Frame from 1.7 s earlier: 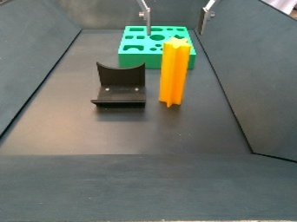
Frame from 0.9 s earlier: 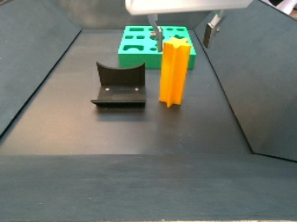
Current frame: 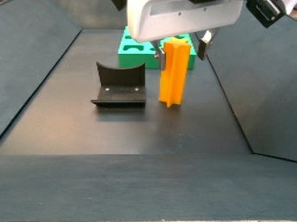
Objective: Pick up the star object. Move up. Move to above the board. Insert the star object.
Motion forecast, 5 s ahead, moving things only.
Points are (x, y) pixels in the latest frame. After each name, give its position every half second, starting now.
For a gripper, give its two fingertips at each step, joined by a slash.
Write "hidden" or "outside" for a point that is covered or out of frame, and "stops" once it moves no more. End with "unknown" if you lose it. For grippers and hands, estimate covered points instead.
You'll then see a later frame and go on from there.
orange star peg: (174, 72) (174, 72) (174, 72) (174, 72) (176, 72) (178, 70) (179, 70) (181, 59) (171, 34) (158, 8) hidden
gripper: (164, 68)/(198, 59) (166, 73)/(196, 61) (166, 70)/(191, 56) (167, 71)/(189, 56) (171, 66)/(181, 59) (172, 66)/(182, 59) (174, 66)/(184, 59) (174, 55)/(184, 48) (167, 26)/(177, 21) outside outside

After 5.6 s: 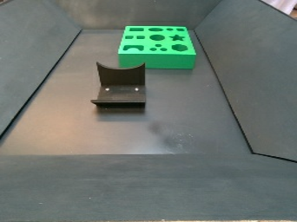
orange star peg: hidden hidden (162, 0) (162, 1) (164, 2) (170, 5) (174, 8) (177, 12) (179, 15) stops
gripper: outside outside outside outside outside outside outside outside/(184, 0) (177, 3)/(186, 5) stops

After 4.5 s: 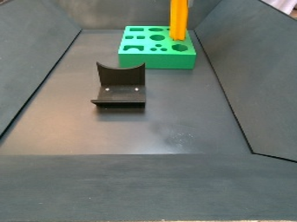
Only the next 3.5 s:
orange star peg: (179, 15) (179, 15) (180, 16) (181, 17) (179, 21) (177, 24) stops
gripper: (177, 4)/(186, 6) (176, 4)/(186, 6) (177, 4)/(187, 6) (179, 9)/(188, 12) (178, 15)/(185, 17) (175, 18)/(184, 21) stops

